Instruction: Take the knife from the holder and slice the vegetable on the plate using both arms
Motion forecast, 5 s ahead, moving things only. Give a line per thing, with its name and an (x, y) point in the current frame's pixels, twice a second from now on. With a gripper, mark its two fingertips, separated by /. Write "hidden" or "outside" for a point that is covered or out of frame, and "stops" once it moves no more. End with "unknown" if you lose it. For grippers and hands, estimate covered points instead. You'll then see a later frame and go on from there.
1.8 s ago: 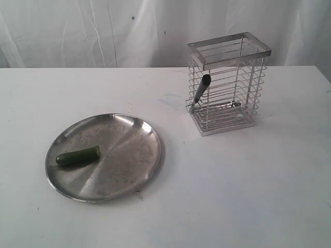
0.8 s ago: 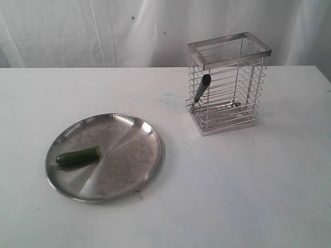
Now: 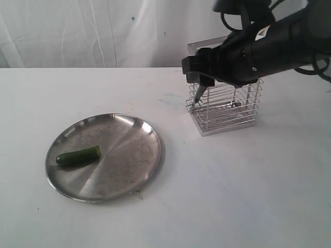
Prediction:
black knife: (200, 92) (199, 91) hidden hidden hidden hidden hidden (196, 84) (182, 79) (163, 95) (147, 113)
wire knife holder: (227, 84) (227, 84) (227, 84) (227, 84) (227, 84) (226, 84) (222, 83) (204, 80) stops
robot's right gripper: (187, 80)/(214, 79) (179, 85)/(205, 84) (185, 94)/(210, 92) (192, 95)/(219, 100) (183, 104)/(207, 116) (187, 102)/(206, 110) (194, 102)/(204, 106) (197, 78)/(206, 77) (217, 46)/(228, 44) (176, 80)/(187, 77) (159, 113)/(170, 107)

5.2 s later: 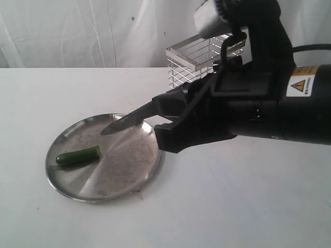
black knife: (142, 114) (137, 96) (113, 65) (107, 69) (102, 89) (101, 96) (107, 93) (129, 100) (133, 124) (133, 122) (133, 120)
robot's left gripper: outside outside (41, 128)/(52, 128) (94, 97)/(107, 97) (92, 94)/(105, 96) (89, 96)/(103, 99) (56, 116)/(75, 123) (59, 146)/(79, 164) (63, 140)/(77, 161) (71, 127)/(83, 148) (72, 125)/(87, 144)
robot's right gripper: (154, 107)/(166, 101) (152, 88)/(164, 84) (130, 52)/(144, 49) (120, 72)/(133, 68) (119, 119)/(131, 113) (119, 139)/(130, 132) (126, 135)/(137, 131) (144, 134)/(155, 132) (145, 156)/(155, 154) (144, 155)/(154, 153) (143, 151)/(153, 150)

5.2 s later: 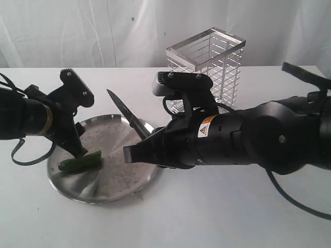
black knife: (132, 119) (132, 119) (132, 127) (131, 115) (130, 111) (130, 107) (130, 104) (130, 107) (132, 106) (140, 103) (146, 104)
green cucumber piece: (80, 162) (82, 169) (81, 169) (81, 168) (81, 168) (81, 168) (81, 168) (81, 168) (83, 166) (91, 159) (98, 153)
robot's left gripper: (69, 114)/(88, 132) (67, 127)/(91, 138) (132, 145)/(144, 166) (97, 128)/(114, 148) (119, 145)/(133, 162) outside outside (76, 153)/(88, 171) (82, 161)/(89, 180) (86, 163)/(97, 170) (100, 158)/(113, 161)
robot's right gripper: (143, 151)/(153, 150) (143, 151)/(153, 149) (145, 157)/(155, 155) (143, 147)/(153, 145) (141, 138)/(151, 136) (141, 138)/(151, 136) (141, 137)/(151, 135) (142, 140)/(152, 138) (142, 140)/(152, 138) (142, 140)/(151, 138) (171, 138)/(179, 134)

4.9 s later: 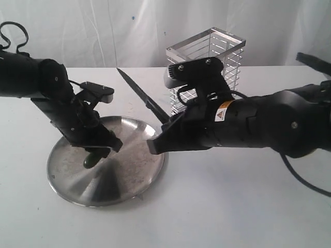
black knife: (147, 100) (143, 123) (139, 147) (139, 148) (140, 143) (137, 146) (134, 150) stops
green cucumber piece: (97, 152) (101, 156) (105, 159) stops
robot's left gripper: (99, 149)/(112, 153) (100, 158)/(122, 161) (90, 134)/(114, 140) (82, 118)/(108, 124) (82, 118)/(107, 125) (82, 119)/(107, 125) (82, 119)/(107, 126) (83, 118)/(109, 124) (88, 121)/(113, 124) (104, 129)/(106, 129) (107, 131)/(109, 131)
robot's right gripper: (162, 134)/(171, 131) (175, 145)/(183, 139) (173, 170)/(179, 162) (167, 167)/(173, 159) (164, 165)/(170, 157) (160, 172)/(167, 165) (158, 174)/(164, 167) stops

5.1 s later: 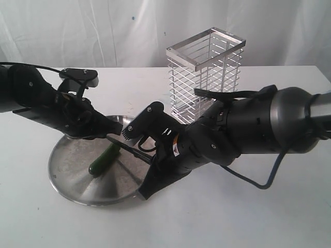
black knife: (132, 150) (132, 150) (132, 153) (132, 155) (132, 158) (131, 157) (130, 156) stops
round steel plate: (107, 160) (107, 160) (107, 161) (106, 161) (106, 162) (106, 162) (106, 162) (106, 162) (106, 162) (107, 163) (113, 165)
green cucumber piece: (104, 159) (104, 159) (105, 159) (105, 160) (105, 160) (104, 159) (102, 159) (102, 159) (102, 160) (103, 161) (110, 164)
robot's left gripper: (107, 134)/(109, 134) (113, 125)/(114, 125) (115, 137)/(117, 137) (115, 129)/(117, 129) (115, 134)/(117, 135) (115, 138)/(116, 138) (114, 139)/(116, 139) (114, 140)/(116, 140) (113, 130)/(114, 130) (113, 135)/(114, 135) (110, 119)/(111, 120)
robot's right gripper: (155, 173)/(162, 166) (155, 173)/(162, 166) (157, 175)/(164, 168) (159, 180)/(165, 173) (161, 190)/(167, 183) (157, 185)/(163, 179) (154, 181)/(161, 174) (146, 175)/(152, 168) (146, 176)/(152, 169) (148, 179)/(154, 172) (157, 186)/(163, 179)

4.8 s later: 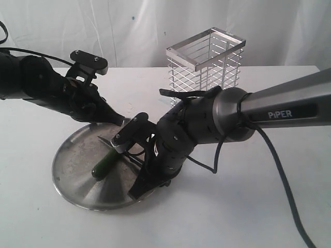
black knife: (127, 154) (131, 156) (135, 154) (137, 158) (139, 162) (141, 165) (141, 167) (141, 168) (139, 168) (137, 166) (137, 166)
round steel plate: (111, 164) (116, 167) (116, 167) (116, 167) (116, 167) (116, 167) (119, 168) (118, 167) (115, 164) stops
green cucumber piece: (108, 162) (113, 166) (114, 165) (116, 166) (117, 166) (118, 166) (118, 166) (116, 166) (112, 163) stops
robot's left gripper: (111, 115)/(112, 116) (108, 127)/(110, 127) (101, 149)/(120, 155) (102, 148)/(122, 154) (103, 147)/(123, 153) (103, 155)/(123, 161) (112, 172)/(126, 178) (106, 168)/(120, 172) (104, 166)/(119, 168) (102, 165)/(124, 168) (103, 166)/(124, 168)
robot's right gripper: (153, 183)/(159, 176) (158, 184)/(165, 177) (159, 182)/(165, 175) (165, 188)/(172, 181) (164, 194)/(171, 187) (157, 198)/(165, 192) (156, 199)/(164, 193) (163, 204)/(170, 198) (164, 206)/(172, 200) (159, 202)/(167, 196) (155, 198)/(162, 192)

